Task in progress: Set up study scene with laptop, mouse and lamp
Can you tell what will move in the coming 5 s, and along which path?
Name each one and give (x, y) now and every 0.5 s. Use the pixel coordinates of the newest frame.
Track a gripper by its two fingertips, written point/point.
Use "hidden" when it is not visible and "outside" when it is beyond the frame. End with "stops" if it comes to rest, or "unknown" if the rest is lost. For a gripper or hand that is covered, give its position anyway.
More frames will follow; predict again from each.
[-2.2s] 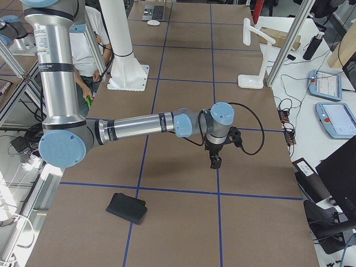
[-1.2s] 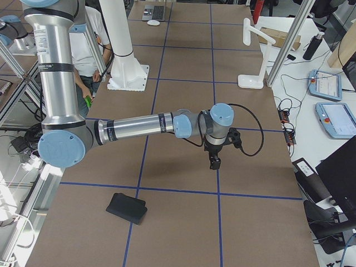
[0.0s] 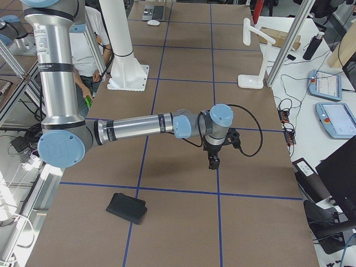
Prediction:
grey laptop: (157, 12) (157, 12) (157, 12) (157, 12) (157, 12) (157, 12) (157, 12) (158, 11) (159, 11) (171, 10) (185, 10)
robot's right gripper: (206, 151)/(211, 168) (204, 152)/(210, 168) (201, 146)/(207, 162) (198, 144)/(204, 161) (197, 143)/(203, 159) (197, 142)/(202, 158) stops

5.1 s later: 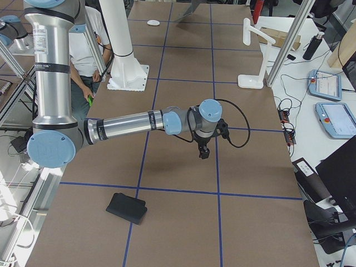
grey laptop: (189, 9) (195, 20) (201, 31) (201, 48) (200, 61) (203, 68) (206, 74) (209, 77) (213, 76) stops
robot's left gripper: outside outside (210, 8)/(211, 8) (210, 22)/(211, 22) (214, 40)/(214, 40) (222, 53)/(223, 53) (223, 56)/(224, 56) (225, 59)/(226, 59) (229, 57)/(230, 57) (228, 56)/(231, 56) (219, 51)/(233, 50)
robot's right gripper: (195, 140)/(201, 156) (197, 142)/(202, 158) (201, 144)/(206, 160) (201, 142)/(206, 158) (202, 142)/(206, 158) (202, 142)/(206, 158) (201, 143)/(206, 159) (201, 144)/(205, 160) stops

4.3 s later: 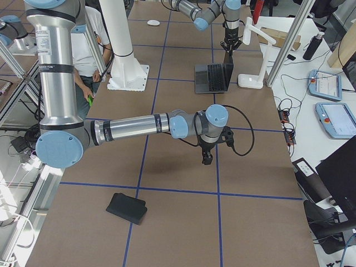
robot's left gripper: (229, 56)/(230, 56) (224, 55)/(233, 54) (211, 43)/(225, 42) (195, 29)/(207, 31) (187, 18)/(191, 22) (188, 7)/(188, 12) (193, 0)/(192, 5) outside outside stops
robot's right gripper: (200, 146)/(204, 162) (201, 146)/(204, 162) (200, 146)/(204, 162) (201, 144)/(205, 160) (197, 147)/(202, 164) (177, 165)/(183, 182) (163, 187)/(172, 204) (146, 198)/(157, 215) (137, 196)/(147, 213) (138, 197)/(145, 215) (142, 197)/(149, 213)

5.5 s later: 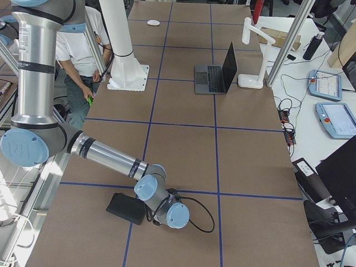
black mouse pad: (127, 208) (127, 208) (127, 208) (127, 208) (127, 208) (127, 208) (127, 207) (126, 207) (130, 204) (136, 201) (141, 197)
robot's right gripper: (141, 199)/(149, 214) (140, 200)/(148, 214) (137, 202)/(146, 215) (134, 203)/(143, 216) (133, 204)/(141, 217) (131, 204)/(139, 217) (131, 201)/(138, 215) (133, 197)/(140, 211) (135, 199)/(139, 207) (137, 203)/(137, 203) (145, 193)/(145, 194)

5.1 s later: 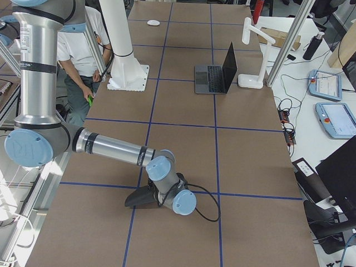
black mouse pad: (143, 196) (171, 172) (191, 150) (199, 131) (198, 123) (197, 115) (197, 110) stops
robot's right gripper: (150, 186)/(150, 187) (177, 160)/(177, 160) (194, 132)/(194, 132) (202, 115)/(202, 115) (202, 100)/(202, 100) (202, 94)/(202, 94) (206, 85)/(206, 91) (211, 77)/(212, 90) (214, 81)/(213, 95) (211, 91)/(207, 106) (206, 110)/(202, 126)

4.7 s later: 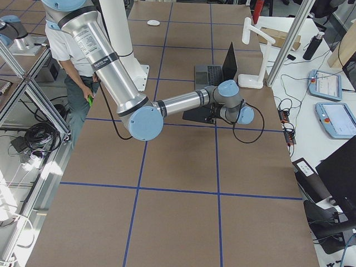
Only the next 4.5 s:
robot's left gripper: outside outside outside outside/(178, 2) (177, 2)/(175, 6) (169, 2)/(168, 6) (168, 7)/(167, 10) (168, 12)/(166, 16) (166, 16)/(165, 20) (163, 18)/(162, 22)
robot's right gripper: (208, 101)/(204, 115) (206, 116)/(203, 132) (204, 131)/(206, 148) (203, 140)/(209, 157) stops

